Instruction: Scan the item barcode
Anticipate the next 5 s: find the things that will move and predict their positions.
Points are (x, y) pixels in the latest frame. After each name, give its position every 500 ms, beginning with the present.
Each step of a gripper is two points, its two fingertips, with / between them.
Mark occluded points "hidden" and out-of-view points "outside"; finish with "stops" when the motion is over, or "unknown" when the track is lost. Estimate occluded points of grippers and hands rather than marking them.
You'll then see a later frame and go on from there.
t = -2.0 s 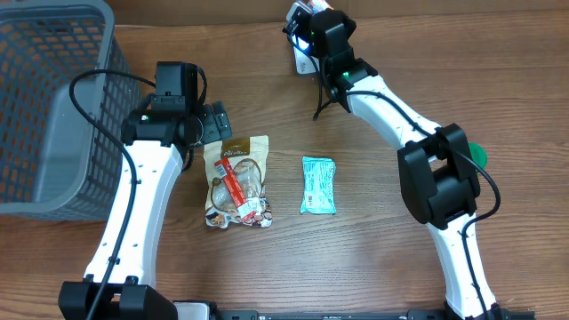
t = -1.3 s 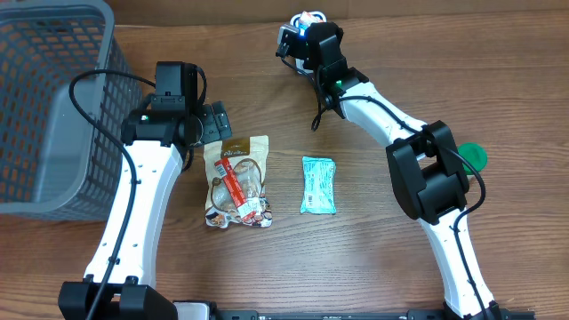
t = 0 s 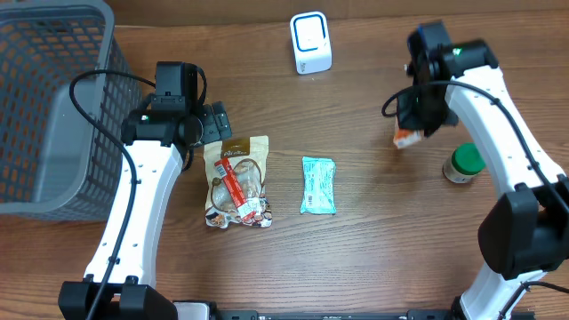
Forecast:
small orange box: (409, 132) (413, 151) (416, 154) (416, 154) (428, 151) stops
robot's right gripper: (414, 125)/(414, 125) (416, 150)/(425, 150) (399, 146)/(415, 148) (381, 152)/(395, 153) (399, 153)/(414, 153) (359, 146)/(375, 147) (318, 176)/(336, 176) (311, 200)/(332, 202) (302, 196)/(322, 199) (320, 164)/(342, 163) (320, 169)/(341, 166)

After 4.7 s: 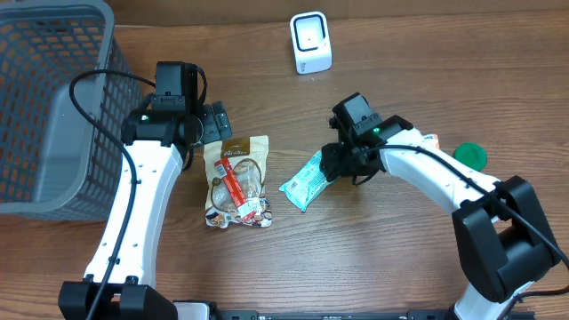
robot's left gripper: (175, 137)/(219, 123) (175, 137)/(219, 123) (176, 127)/(220, 112) (274, 163)/(274, 163) (297, 186)/(297, 186) (288, 186)/(289, 186) (288, 188)/(290, 188) (288, 188)/(290, 188) (287, 188)/(291, 187) (288, 187)/(291, 187) (255, 127)/(265, 124)
robot's right gripper: (322, 170)/(343, 168) (322, 173)/(343, 171) (321, 172)/(343, 170) (325, 171)/(348, 171) (325, 172)/(347, 171) (324, 171)/(347, 171) (323, 171)/(345, 170) (316, 176)/(333, 178) (320, 180)/(329, 181) (320, 180)/(323, 181) (320, 180)/(323, 180)

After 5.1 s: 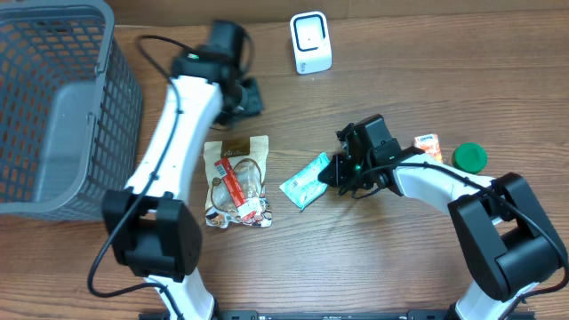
teal packet: (309, 180) (312, 180) (324, 109) (315, 49) (308, 6) (308, 20) (308, 18) (307, 23) (307, 29) (306, 33) (307, 14)
robot's left gripper: (237, 114)/(253, 109) (170, 116)/(211, 98) stops
robot's right gripper: (322, 178)/(324, 179) (325, 176)/(327, 176) (336, 101)/(338, 100) (334, 14)/(336, 12) (319, 13)/(320, 11) (314, 17)/(314, 15) (314, 23)/(315, 22) (314, 21)/(314, 19) (313, 29)/(314, 28) (308, 41)/(309, 39) (312, 27)/(313, 25)

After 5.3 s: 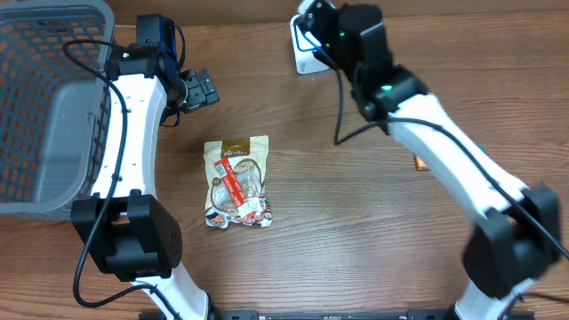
teal packet: hidden (364, 157) (371, 172) (373, 178) (373, 178) (385, 174) (404, 168) stops
robot's right gripper: (329, 16)/(330, 14) (367, 151)/(368, 149) (367, 160)/(398, 136) (346, 158)/(386, 159) (355, 175)/(364, 177) (385, 183)/(393, 184) (401, 184)/(410, 184) (320, 142)/(336, 141) (246, 198)/(261, 189) (238, 210)/(252, 200) (240, 209)/(252, 200)

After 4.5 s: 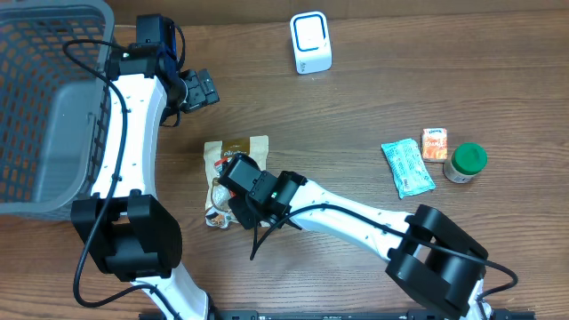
red stick sachet: (235, 188) (234, 188) (235, 188) (260, 169) hidden (307, 76) (321, 45) (333, 12) (320, 25) (331, 40) (333, 33)
robot's right gripper: (238, 210)/(252, 200) (240, 209)/(252, 200) (246, 210)/(250, 207) (263, 194)/(264, 193) (294, 175)/(294, 175) (317, 141)/(318, 141) (335, 58)/(335, 58) (357, 23)/(357, 23) (343, 41)/(343, 41) (356, 56)/(356, 56) (357, 41)/(357, 40)

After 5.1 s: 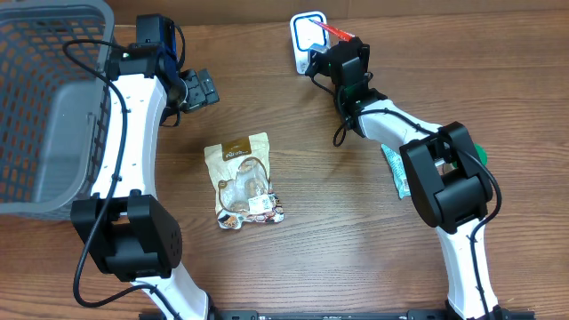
red stick sachet: (333, 30) (322, 30) (311, 30) hidden hidden (418, 156) (414, 163) stops
beige and brown snack pouch: (243, 181) (243, 181) (243, 181) (243, 181) (243, 181) (243, 181) (243, 181) (243, 181) (243, 181) (265, 180) (282, 179)
robot's right gripper: (356, 42)/(356, 41) (354, 53)/(354, 52) (340, 38)/(340, 38) (342, 60)/(342, 60) (410, 141)/(410, 141) (418, 169)/(419, 169) (405, 178)/(427, 173) (336, 150)/(356, 149) (232, 184)/(247, 174) (254, 182)/(266, 176) (290, 181)/(305, 177)

